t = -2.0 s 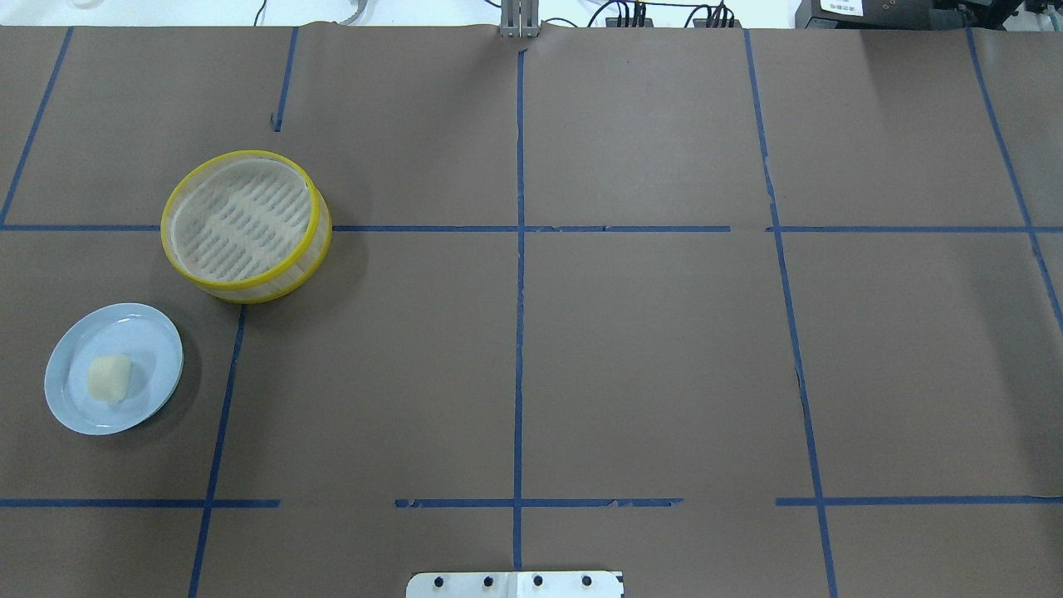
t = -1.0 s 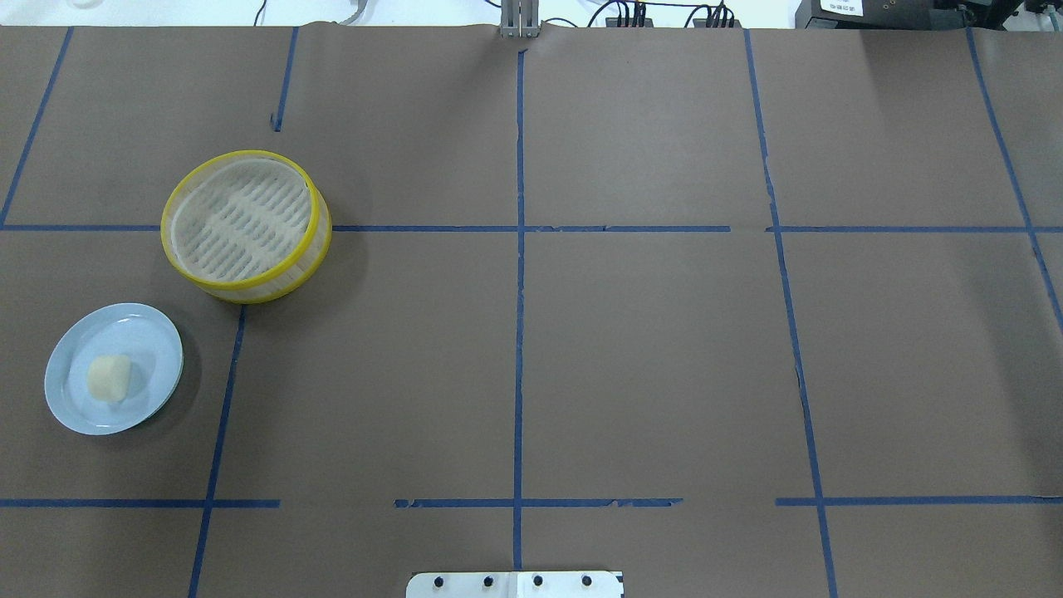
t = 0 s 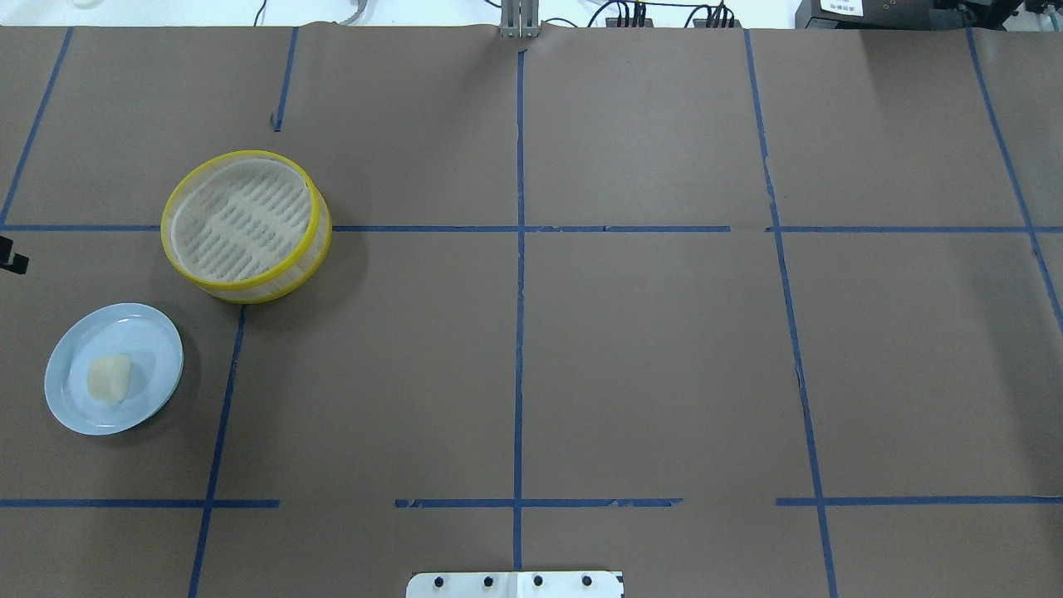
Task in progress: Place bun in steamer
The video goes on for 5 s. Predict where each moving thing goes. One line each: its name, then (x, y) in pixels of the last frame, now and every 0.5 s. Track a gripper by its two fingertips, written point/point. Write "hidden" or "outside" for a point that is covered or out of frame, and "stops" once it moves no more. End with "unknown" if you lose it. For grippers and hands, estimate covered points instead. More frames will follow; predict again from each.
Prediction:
white bun: (110, 377) (110, 377) (110, 377) (110, 377) (110, 377) (110, 378) (110, 360) (118, 279) (173, 227) (224, 206) (248, 228)
robot's left gripper: outside/(17, 267) (41, 321)/(107, 316) (71, 354)/(135, 350) (80, 372)/(139, 370) (81, 383)/(136, 380) (94, 384)/(129, 383) (107, 368)/(124, 367) (116, 285)/(133, 283) (170, 230)/(186, 228) (218, 217)/(234, 215) (243, 238)/(258, 236)

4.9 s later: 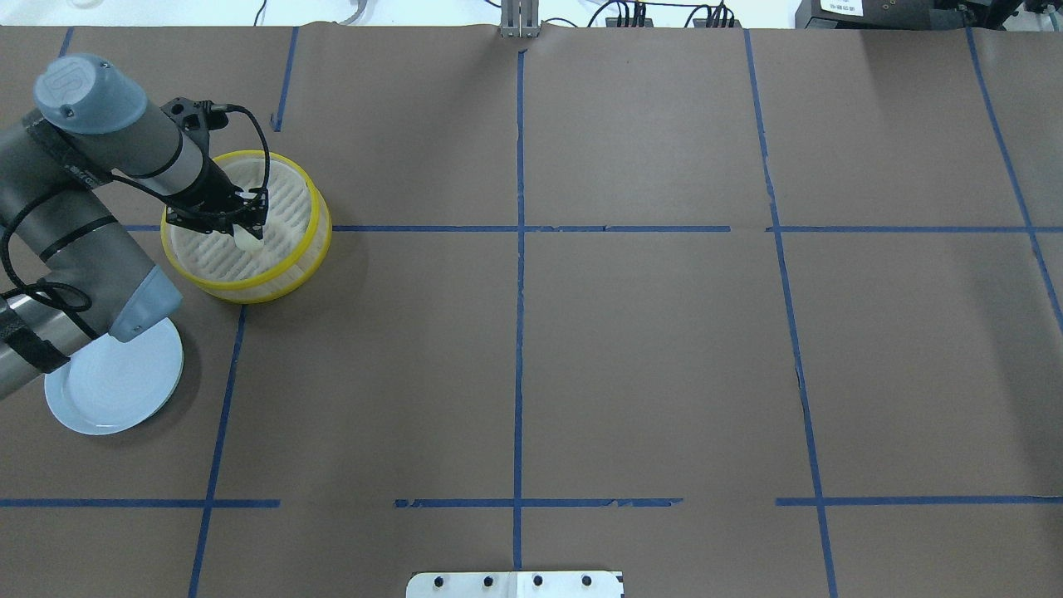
robot's left gripper: (240, 235)/(256, 233) (245, 240)/(260, 238) (240, 238)/(258, 236) (234, 235)/(253, 233) (230, 236)/(254, 234) (219, 236)/(261, 231) (191, 210)/(253, 203) (41, 194)/(110, 197) outside outside outside

